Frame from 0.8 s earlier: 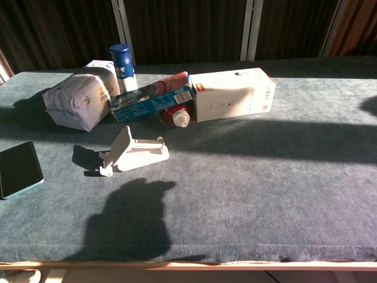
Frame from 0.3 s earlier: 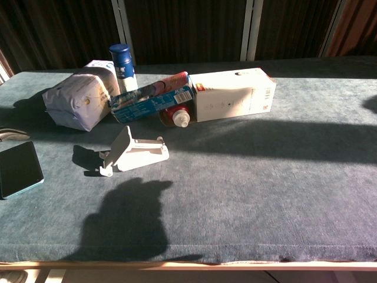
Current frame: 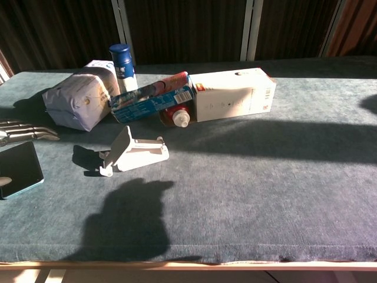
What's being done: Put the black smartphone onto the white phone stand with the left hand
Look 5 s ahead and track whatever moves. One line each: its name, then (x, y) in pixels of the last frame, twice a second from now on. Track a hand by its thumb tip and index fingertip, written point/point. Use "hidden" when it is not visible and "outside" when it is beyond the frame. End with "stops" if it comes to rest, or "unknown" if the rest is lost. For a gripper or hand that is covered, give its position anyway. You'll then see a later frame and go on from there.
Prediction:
black smartphone: (17, 170) (17, 170) (17, 170) (17, 170) (13, 178) (8, 188) (7, 195) (8, 199) (9, 200) (10, 197) (13, 167)
left robot hand: (11, 180)/(59, 139) (9, 157)/(50, 136) (15, 160)/(53, 143) (13, 163)/(50, 146) (6, 176)/(27, 156) (0, 189)/(5, 166) outside (0, 202)/(20, 170) (0, 206)/(23, 177) (0, 206)/(21, 180) (8, 175)/(21, 146)

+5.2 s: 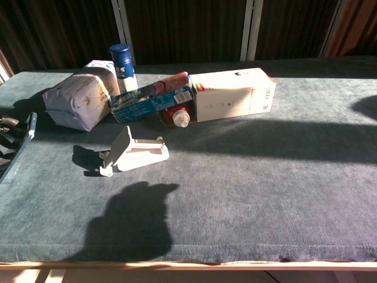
black smartphone: (15, 149) (60, 124) (97, 110) (114, 111) (121, 121) (121, 130) (123, 132) (124, 135) (127, 136) (126, 131) (127, 132)
left robot hand: (14, 156)/(21, 124) (62, 128)/(58, 95) (100, 114)/(100, 83) (119, 116)/(116, 84) (126, 129)/(123, 95) (126, 137)/(126, 103) (127, 139)/(128, 106) (128, 141)/(129, 109) (129, 143)/(126, 109) (125, 141)/(121, 98) (74, 124)/(71, 71)

